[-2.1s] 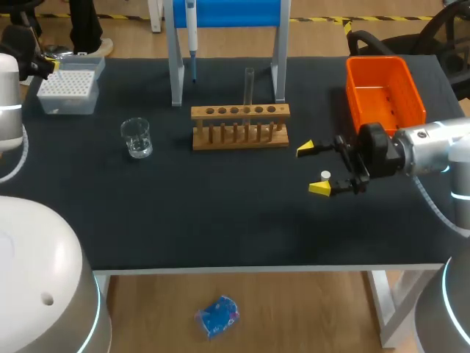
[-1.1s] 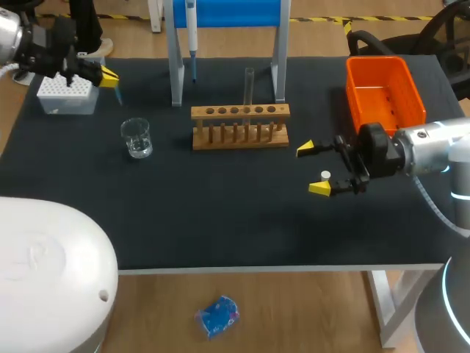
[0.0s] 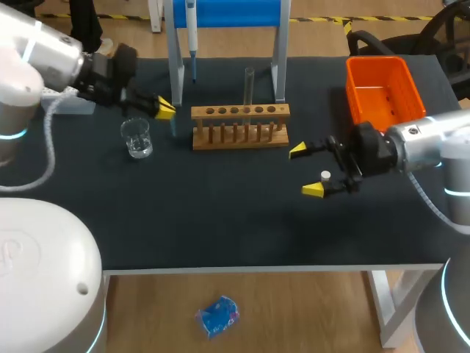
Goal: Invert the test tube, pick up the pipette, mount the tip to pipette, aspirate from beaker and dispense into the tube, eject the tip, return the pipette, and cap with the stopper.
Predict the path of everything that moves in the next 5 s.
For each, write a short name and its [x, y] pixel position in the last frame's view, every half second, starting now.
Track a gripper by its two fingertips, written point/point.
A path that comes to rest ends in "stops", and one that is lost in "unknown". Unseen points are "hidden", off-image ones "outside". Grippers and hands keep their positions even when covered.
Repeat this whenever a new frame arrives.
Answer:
blue pipette tip: [173, 123] [212, 139] [220, 143] [237, 146] [248, 147] [252, 149] [255, 150] [257, 154] [260, 157] [263, 161] [290, 169]
robot's left gripper: [172, 111]/[172, 113] [213, 127]/[214, 129] [221, 131]/[221, 133] [243, 133]/[243, 135] [250, 135]/[250, 137] [256, 137]/[256, 139] [258, 141]/[258, 143] [258, 141]/[258, 143] [260, 134]/[260, 142] [236, 98]/[243, 128] [214, 89]/[226, 116]
robot's right gripper: [300, 189]/[288, 158] [285, 186]/[274, 155] [284, 185]/[274, 154] [265, 174]/[258, 143] [251, 169]/[246, 140] [245, 164]/[242, 141] [243, 156]/[241, 142] [244, 152]/[243, 149] [245, 151]/[244, 149] [253, 163]/[253, 161] [280, 172]/[280, 170]

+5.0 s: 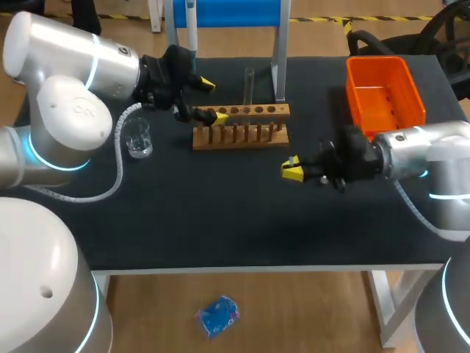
blue pipette tip: [290, 169] [308, 172] stops
robot's left gripper: [214, 89]/[226, 116] [209, 86]/[221, 111] [195, 70]/[212, 92] [168, 32]/[196, 46] [174, 34]/[206, 44] [171, 29]/[204, 37] [179, 24]/[204, 27] [182, 21]/[201, 23] [181, 19]/[198, 21] stops
robot's right gripper: [280, 172]/[280, 170] [301, 175]/[300, 173] stops

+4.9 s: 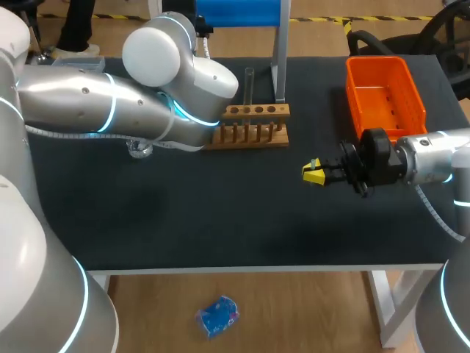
white and blue pipette: hidden hidden hidden hidden hidden [212, 43] [216, 71] [217, 81] [234, 90] [254, 96] [268, 98]
robot's left gripper: [183, 17]/[197, 18] [185, 18]/[194, 18] [184, 8]/[193, 8] outside [196, 7]/[206, 9] [216, 34]/[225, 39] [214, 58]/[222, 65] [217, 63]/[222, 71] [242, 80]/[244, 88] [261, 83]/[262, 92] [281, 84]/[282, 94]

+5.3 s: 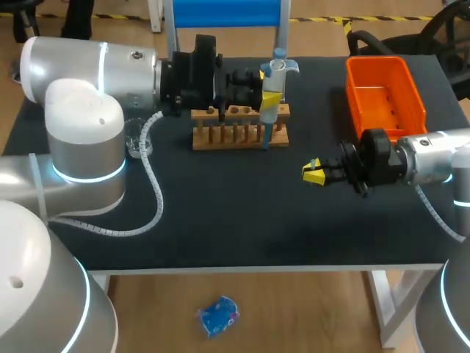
blue pipette tip: [311, 172] [309, 169] [277, 166] [274, 165] [266, 167] [264, 164] stops
robot's right gripper: [301, 175]/[300, 173] [299, 172]/[298, 171] [267, 169]/[267, 167] [263, 167]/[263, 165] [255, 169]/[255, 167] [253, 165]/[252, 163] stops

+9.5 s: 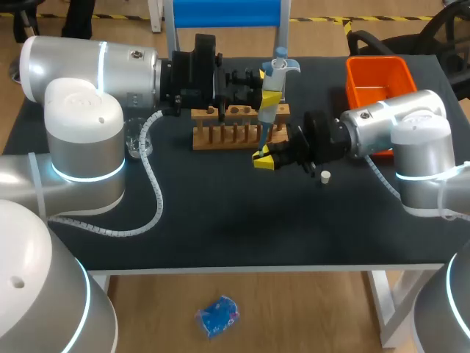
robot's right gripper: [251, 163]/[250, 161] [251, 165]/[251, 163] [251, 163]/[251, 161] [251, 162]/[250, 160] [251, 164]/[250, 161] [252, 165]/[251, 163] [254, 167]/[253, 165] [246, 171]/[245, 169] [243, 169]/[243, 167] [245, 168]/[244, 166] [246, 165]/[246, 163]

